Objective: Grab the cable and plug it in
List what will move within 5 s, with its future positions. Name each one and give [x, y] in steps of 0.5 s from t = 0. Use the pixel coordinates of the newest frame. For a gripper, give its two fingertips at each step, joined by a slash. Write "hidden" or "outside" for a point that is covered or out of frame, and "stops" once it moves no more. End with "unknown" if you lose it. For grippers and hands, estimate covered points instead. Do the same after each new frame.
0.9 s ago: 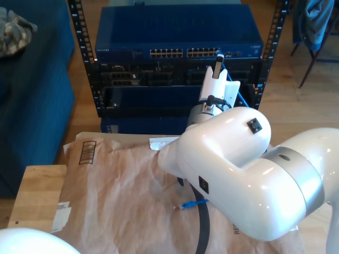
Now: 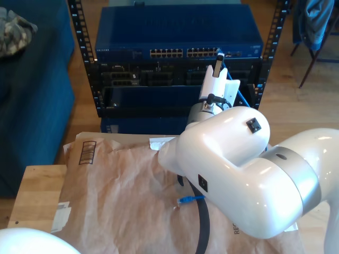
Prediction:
robot's right gripper: [220, 59]/[220, 62] [218, 59]/[218, 61] [217, 58]/[217, 60] [218, 56]/[218, 59] [211, 62]/[210, 70] [223, 68]/[222, 78] [274, 57]/[273, 79] [318, 68]/[321, 98] outside outside outside

